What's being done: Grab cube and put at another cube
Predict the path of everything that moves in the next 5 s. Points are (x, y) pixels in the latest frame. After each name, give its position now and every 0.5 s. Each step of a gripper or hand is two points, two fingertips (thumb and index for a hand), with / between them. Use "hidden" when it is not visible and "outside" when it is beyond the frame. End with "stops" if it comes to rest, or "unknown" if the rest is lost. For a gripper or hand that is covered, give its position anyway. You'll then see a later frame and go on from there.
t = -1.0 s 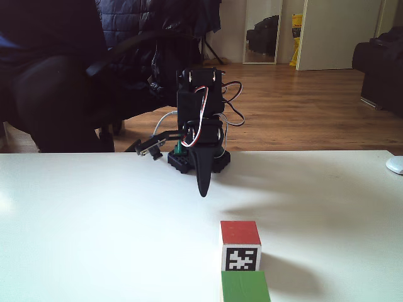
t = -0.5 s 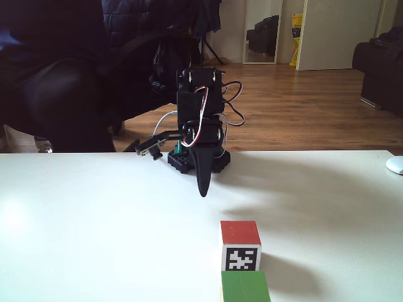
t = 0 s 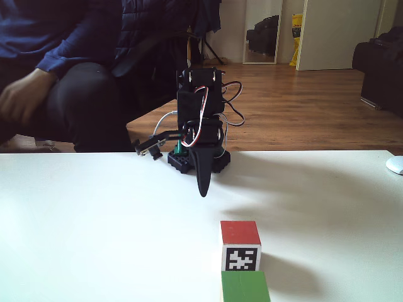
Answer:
wooden cube with green top: (246, 297) (246, 297) (246, 297) (246, 297) (246, 297) (246, 297) (246, 297) (246, 297) (244, 297) (237, 296) (229, 296)
human hand: (2, 104)/(1, 116) (11, 112)/(9, 126) (13, 111)/(12, 125) stops
gripper: (204, 196)/(204, 196) (204, 196)/(204, 196) (208, 195)/(208, 195) (239, 150)/(240, 145) (249, 181)/(253, 173) (252, 226)/(254, 254) (233, 255)/(229, 301) (238, 284)/outside (249, 291)/outside (240, 295)/outside (235, 290)/outside

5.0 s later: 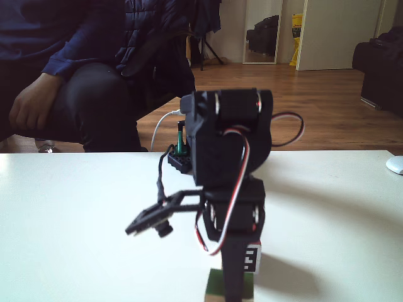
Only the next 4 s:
wooden cube with green top: (229, 296) (236, 244) (242, 193) (228, 200) (235, 208) (241, 211) (246, 213) stops
gripper: (235, 290)/outside (253, 226)/(252, 243) (249, 183)/(248, 197) (235, 190)/(234, 204) (241, 198)/(239, 213) (247, 200)/(246, 215) (253, 197)/(253, 219) (253, 154)/(255, 172) (214, 84)/(217, 54)

